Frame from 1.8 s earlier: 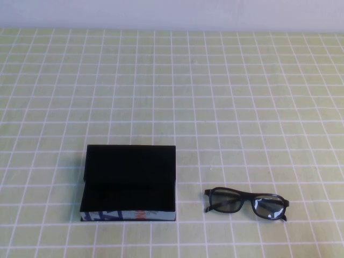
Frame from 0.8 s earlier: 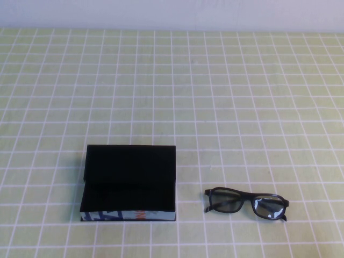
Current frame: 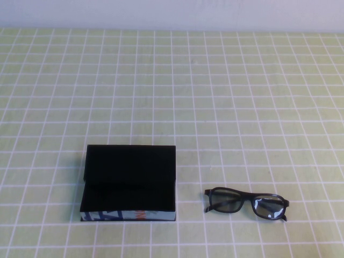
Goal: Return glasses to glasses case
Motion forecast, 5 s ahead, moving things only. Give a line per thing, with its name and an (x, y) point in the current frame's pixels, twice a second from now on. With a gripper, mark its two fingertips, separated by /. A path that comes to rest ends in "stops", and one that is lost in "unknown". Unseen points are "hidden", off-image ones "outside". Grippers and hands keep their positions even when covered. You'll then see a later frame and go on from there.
robot's right gripper: outside outside outside (342, 229)/(342, 229) (290, 214)/(290, 214) (247, 201)/(247, 195) (249, 203)/(249, 185) (248, 202)/(248, 184) (243, 199)/(242, 181) (248, 204)/(246, 187) (250, 205)/(248, 190)

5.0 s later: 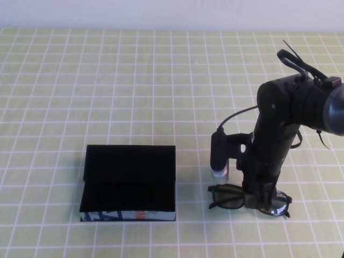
black glasses: (250, 200) (250, 201) (251, 202) (253, 200) (246, 191) (184, 182) (138, 184) (131, 191) (130, 194) stops
robot's right gripper: (250, 205)/(248, 190) (250, 204)/(249, 192) (251, 201)/(250, 199) (251, 201)/(251, 200) (257, 197)/(257, 196) (174, 181)/(174, 180) (130, 187)/(130, 186) (131, 198)/(131, 197) (127, 195)/(127, 195) (130, 197)/(130, 197) (130, 201)/(130, 200)

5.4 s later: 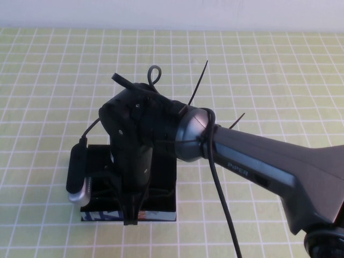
robot's left gripper: outside outside outside outside outside (22, 222)/(22, 222) (112, 235)/(112, 235) (122, 229)/(122, 229) (119, 223)/(119, 223) stops
robot's right gripper: (130, 202)/(130, 200) (125, 196)/(125, 183) (159, 132)/(160, 132) (179, 115)/(179, 115) (175, 116)/(175, 116) (168, 117)/(168, 117) (168, 117)/(168, 117) (166, 121)/(166, 121) (153, 123)/(153, 123) (152, 143)/(152, 143) (144, 142)/(144, 142)

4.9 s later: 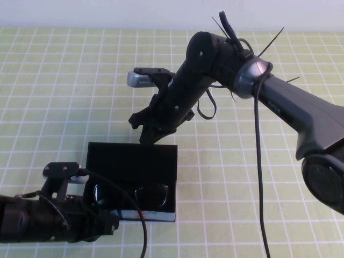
black glasses case: (130, 182) (130, 183) (129, 190) (128, 198) stops
robot's left gripper: (117, 221)/(117, 221) (117, 220)/(117, 220) (117, 220)/(117, 220) (99, 216)/(99, 216) (60, 200)/(60, 200) outside outside outside stops
robot's right gripper: (144, 143)/(144, 143) (132, 140)/(132, 140) (132, 167)/(132, 167) (139, 204)/(139, 204) (143, 207)/(143, 207) (132, 189)/(132, 189) (229, 223)/(229, 223) (300, 247)/(300, 247) outside outside outside

